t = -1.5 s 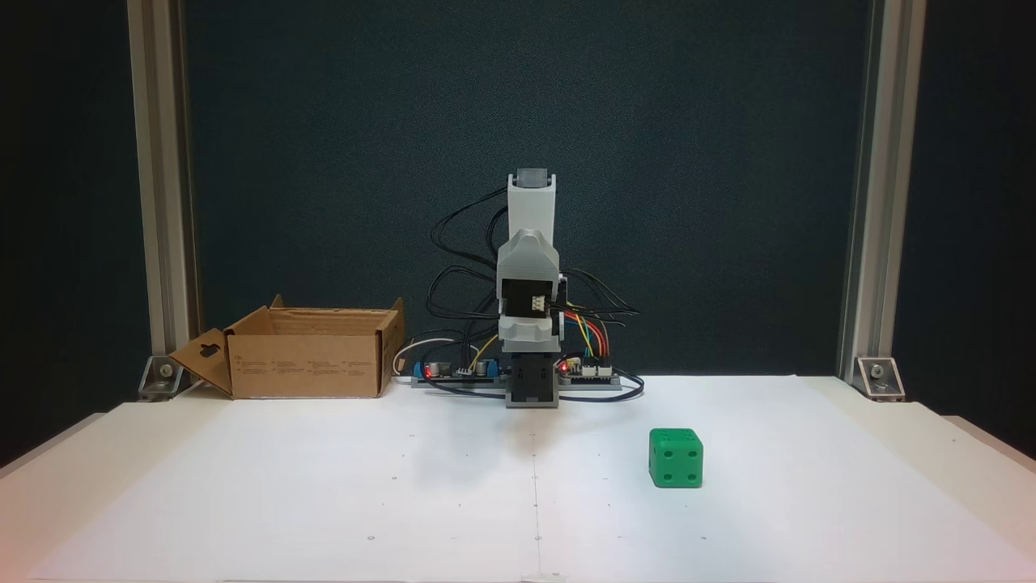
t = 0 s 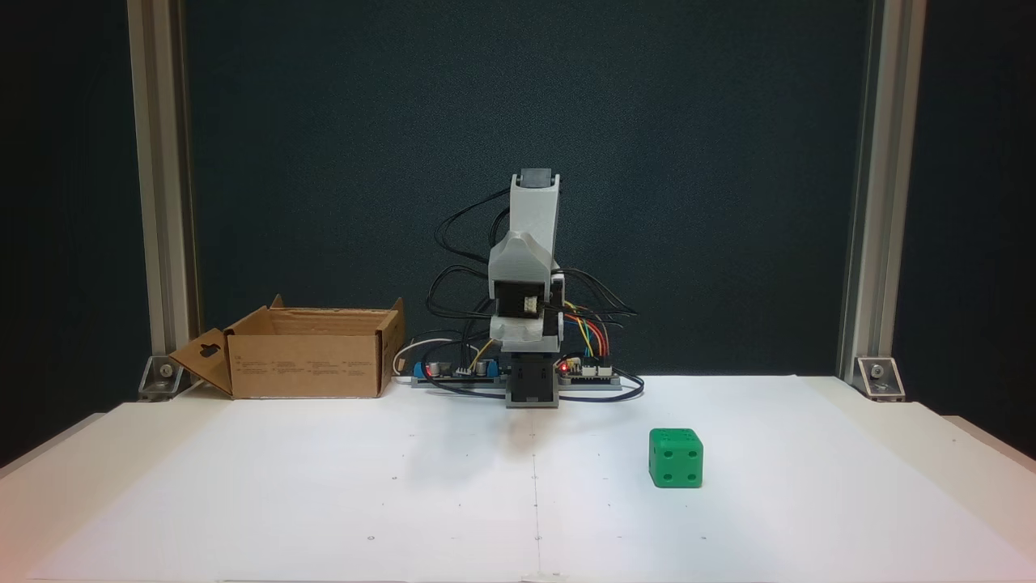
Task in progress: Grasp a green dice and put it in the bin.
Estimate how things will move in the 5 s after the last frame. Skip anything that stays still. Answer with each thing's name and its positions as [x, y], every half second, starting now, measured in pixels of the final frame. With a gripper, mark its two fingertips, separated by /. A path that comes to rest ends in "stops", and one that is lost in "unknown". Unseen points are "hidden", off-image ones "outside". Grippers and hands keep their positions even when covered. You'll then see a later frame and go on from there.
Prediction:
robot gripper: [518, 236]/[518, 325] [511, 228]/[517, 310] [503, 220]/[516, 295] [553, 269]/[558, 303] [624, 314]/[615, 320] [672, 315]/[657, 328] [655, 315]/[651, 331] [665, 361]/[660, 368] [671, 389]/[665, 389] [669, 401]/[664, 400] [664, 431]/[659, 426]

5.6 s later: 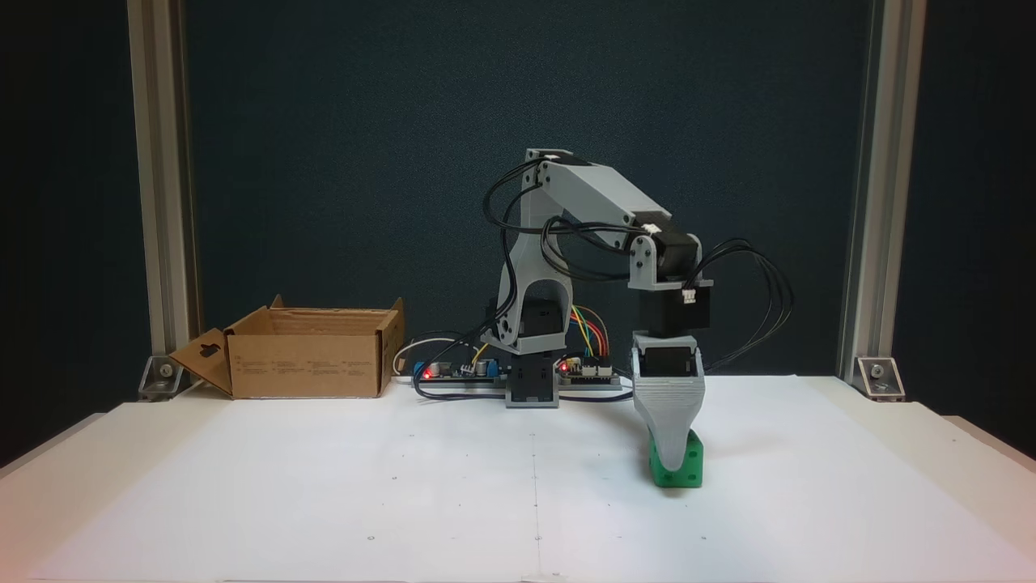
green dice: [677, 458] [677, 458] [677, 458] [673, 455] [669, 391] [653, 320] [605, 290] [479, 282] [343, 286] [332, 299] [327, 303]
robot gripper: [672, 468]/[662, 452] [672, 479]/[662, 460] [675, 483]/[665, 462] [672, 484]/[663, 463] [666, 417]/[658, 405] [649, 343]/[643, 339] [595, 312]/[595, 310] [456, 301]/[482, 301] [310, 299]/[366, 302] [305, 308]/[356, 310] [294, 308]/[348, 314]

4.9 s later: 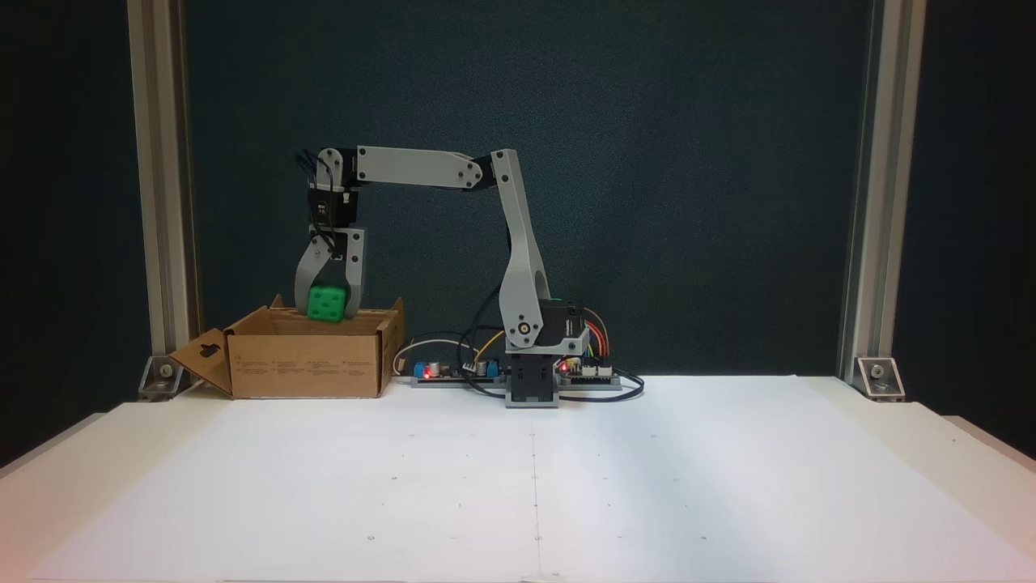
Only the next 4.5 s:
robot gripper: [301, 311]/[351, 314] [265, 295]/[332, 314] [292, 242]/[356, 287] [335, 181]/[391, 253] [501, 216]/[516, 281] [533, 287]/[539, 348] [523, 295]/[530, 375] [521, 330]/[526, 411] [526, 322]/[526, 408] [526, 291]/[526, 385]

